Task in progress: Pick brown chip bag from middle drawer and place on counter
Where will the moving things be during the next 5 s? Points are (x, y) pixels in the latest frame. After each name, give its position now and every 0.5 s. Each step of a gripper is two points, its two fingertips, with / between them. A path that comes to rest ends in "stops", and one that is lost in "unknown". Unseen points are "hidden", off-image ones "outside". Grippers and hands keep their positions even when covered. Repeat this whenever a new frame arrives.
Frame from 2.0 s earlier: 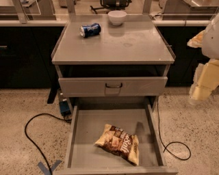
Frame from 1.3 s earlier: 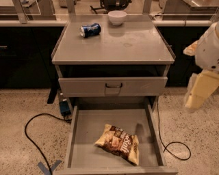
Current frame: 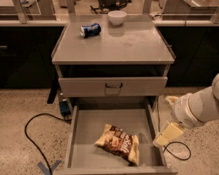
robot gripper with yellow fingers: (155, 145)/(166, 98) (147, 147)/(159, 101) (131, 149)/(144, 107) (122, 150)/(139, 114) (117, 157)/(135, 122) (112, 165)/(132, 130) (112, 172)/(133, 137) (110, 173)/(132, 137) (108, 167)/(130, 137) (110, 160)/(127, 131) (112, 157)/(129, 127)

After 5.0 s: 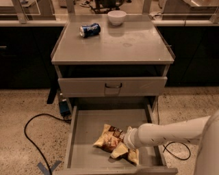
brown chip bag: (118, 143) (118, 143) (117, 144) (117, 143) (116, 143) (115, 135) (114, 126) (114, 118) (113, 109) stops
robot gripper with yellow fingers: (112, 157)/(129, 127) (115, 157)/(129, 132) (116, 159)/(128, 138) (117, 156)/(125, 143) (119, 153)/(124, 145) (119, 144)/(123, 136) (118, 136)/(123, 128) (117, 125)/(122, 118) (116, 115)/(121, 107) stops

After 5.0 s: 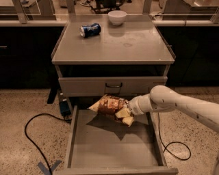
brown chip bag: (114, 109) (115, 114) (123, 117) (132, 111) (134, 92) (131, 80) (132, 70) (133, 65) (137, 50) (141, 37) (135, 34)
robot gripper with yellow fingers: (116, 115)/(121, 108) (117, 121)/(122, 113) (126, 124)/(131, 116) (135, 119)/(140, 111) (138, 101)/(142, 92) (135, 89)/(138, 81) (135, 78)/(138, 71) (136, 74)/(139, 66) (139, 60)/(142, 53) (143, 48)/(145, 41) (137, 45)/(139, 38)

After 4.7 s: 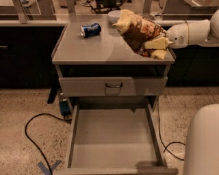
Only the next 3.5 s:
brown chip bag: (142, 35) (131, 34) (123, 36) (119, 38) (118, 38) (117, 38) (116, 39) (115, 39)
robot gripper with yellow fingers: (143, 46)/(146, 38) (133, 45)/(136, 38) (125, 46)/(128, 39) (120, 47)/(122, 41) (119, 47)/(122, 41) (120, 48)/(123, 40) (121, 50)/(124, 37) (121, 52)/(125, 36)

